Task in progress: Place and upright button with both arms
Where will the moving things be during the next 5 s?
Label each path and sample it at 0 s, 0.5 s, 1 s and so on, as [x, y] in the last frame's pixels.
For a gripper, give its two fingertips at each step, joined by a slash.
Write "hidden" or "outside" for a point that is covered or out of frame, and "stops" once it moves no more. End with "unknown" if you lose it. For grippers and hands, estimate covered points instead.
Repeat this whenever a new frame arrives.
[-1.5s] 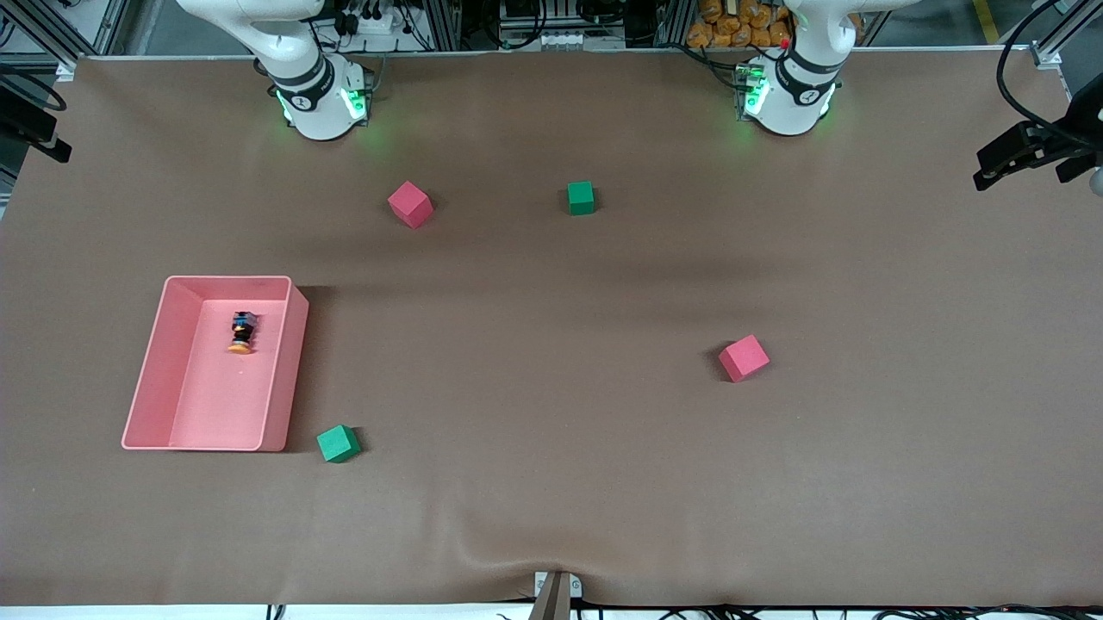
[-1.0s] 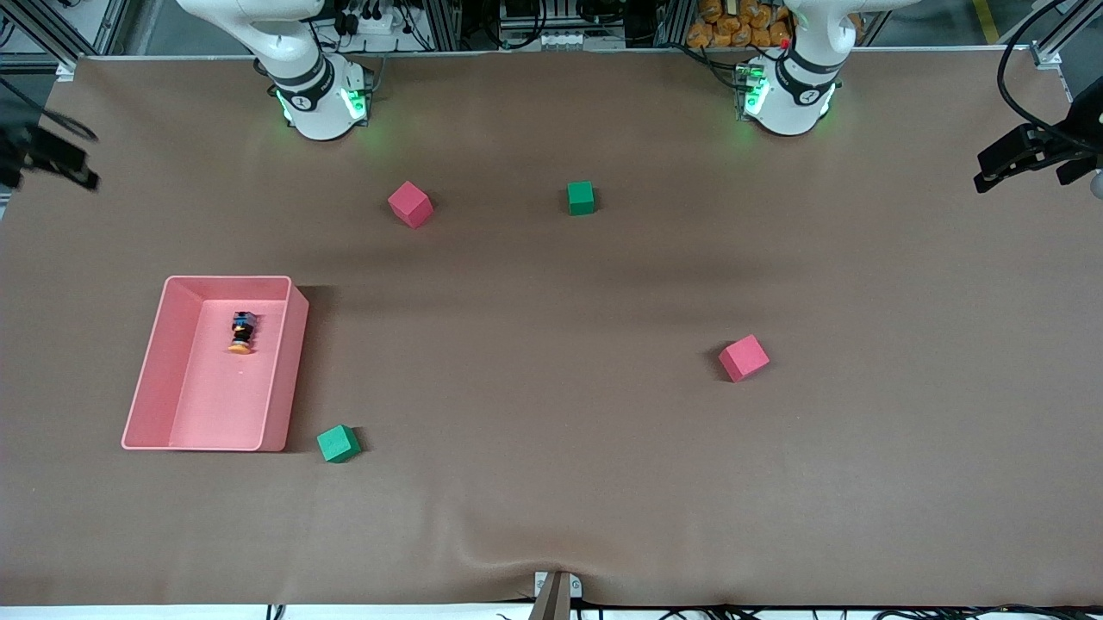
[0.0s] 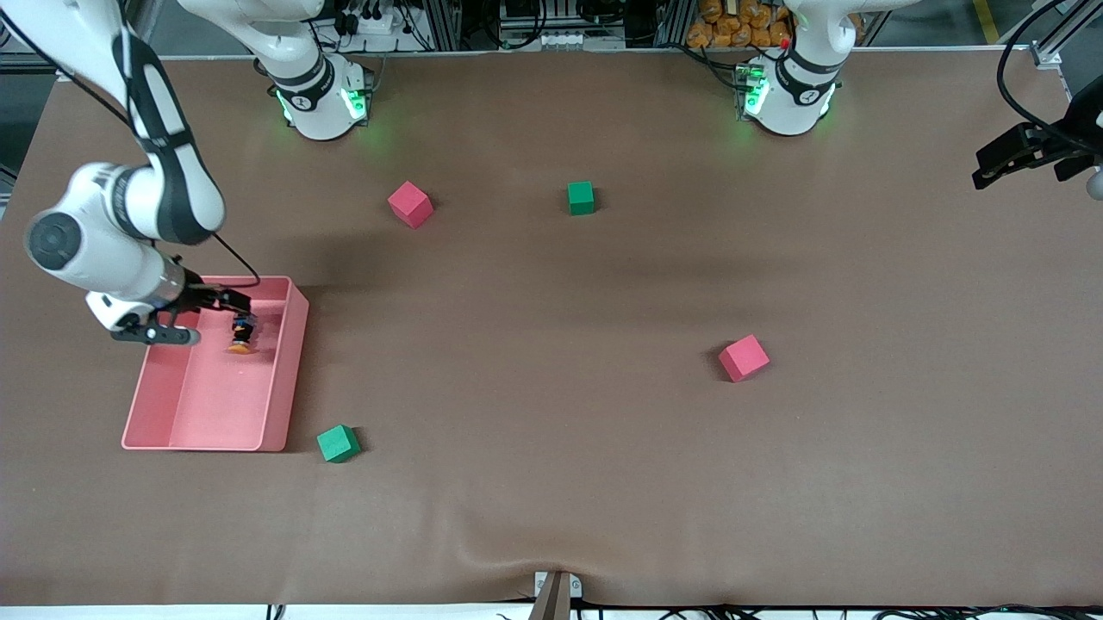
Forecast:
black push button with orange cap: [243, 332] [243, 332] [243, 332] [243, 332] [237, 336] [217, 356] [207, 375] [268, 382] [466, 346] [555, 339] [576, 342]
robot's right gripper: [196, 305]/[242, 308] [213, 319]/[255, 320] [222, 317]/[264, 319] [228, 318]/[265, 319] [241, 319]/[260, 319] [218, 339]/[236, 338] [204, 358]/[223, 354] [257, 372]/[277, 364] [464, 336]/[484, 329] [551, 327]/[570, 325] [561, 326]/[579, 326]

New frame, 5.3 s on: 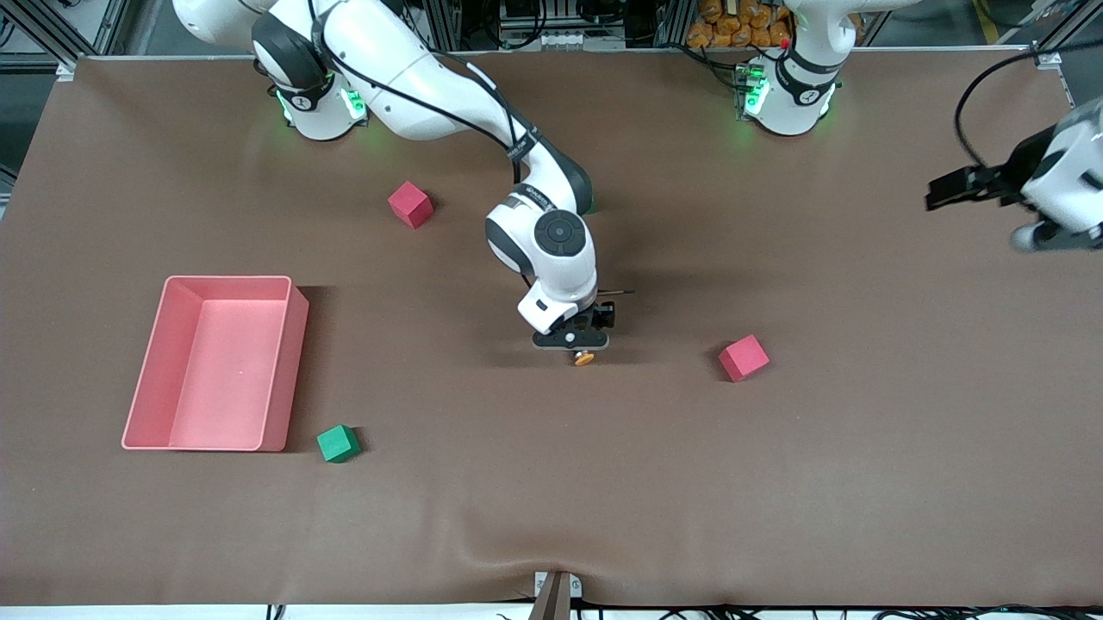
robot's left gripper: [929, 205]/[997, 200] [833, 226]/[893, 231] [773, 239]/[827, 247] [731, 242]/[785, 251] [709, 255]/[762, 263] [677, 271]/[729, 275] [655, 284]/[707, 285] [609, 298]/[658, 292] [568, 314]/[613, 308] [550, 331]/[594, 326] [553, 336]/[594, 331]
robot's right gripper: [559, 332]/[595, 331] [516, 334]/[568, 332] [376, 325]/[436, 326] [205, 268]/[273, 265] [40, 229]/[112, 224] [34, 201]/[105, 196] [27, 197]/[99, 195] [31, 185]/[103, 187] [29, 181]/[101, 184] [25, 187]/[98, 189] [19, 190]/[92, 193]

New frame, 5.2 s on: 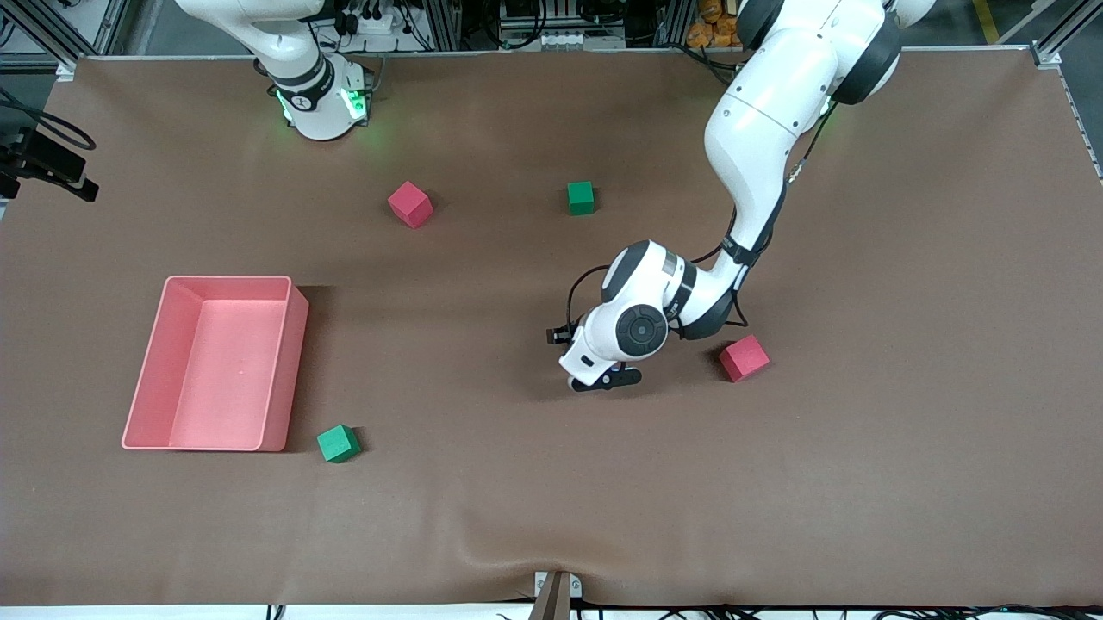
black push button with orange cap: hidden hidden hidden hidden [524, 285] [524, 261] [522, 255] [521, 243] stops
robot's left gripper: [557, 336]/[593, 331] [562, 337]/[590, 333] [563, 339]/[579, 337] [529, 315]/[546, 310] [512, 286]/[527, 279] [520, 269]/[534, 261] [519, 264]/[533, 258] [518, 260]/[540, 250] [518, 235]/[546, 217] [502, 193]/[536, 171] [607, 194]/[653, 171]

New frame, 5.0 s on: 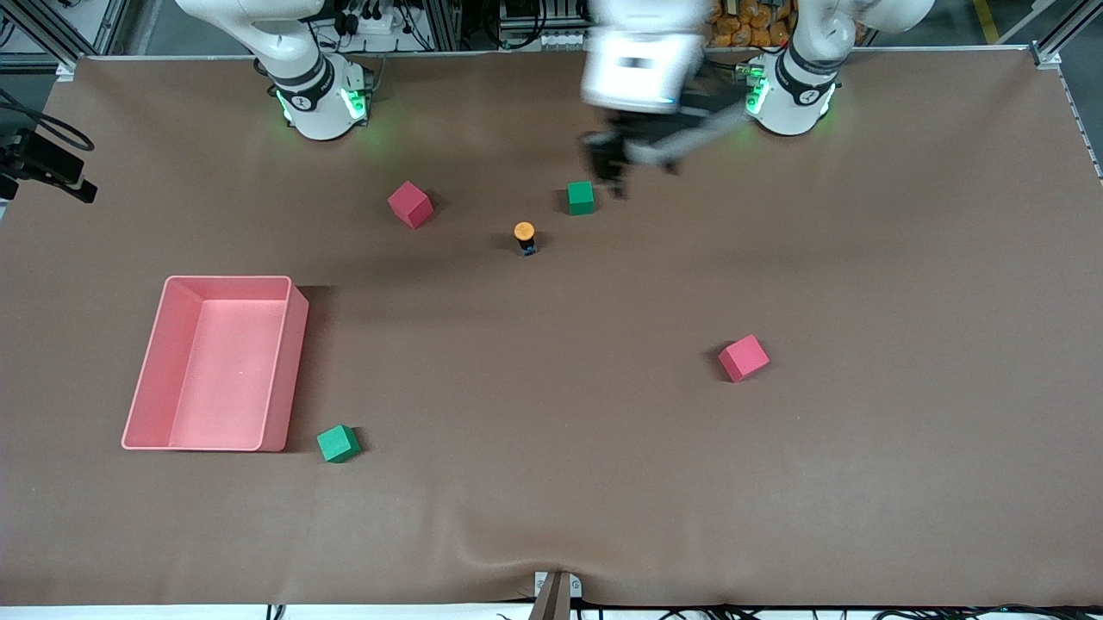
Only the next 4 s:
robot's left gripper: [620, 196]/[667, 173] [845, 243]/[901, 230] [912, 250]/[969, 242] [961, 212]/[1022, 206] [975, 174]/[1036, 169] [1003, 148]/[1070, 144] [1021, 153]/[1091, 146] [1025, 173]/[1093, 167] [1024, 180]/[1092, 173]

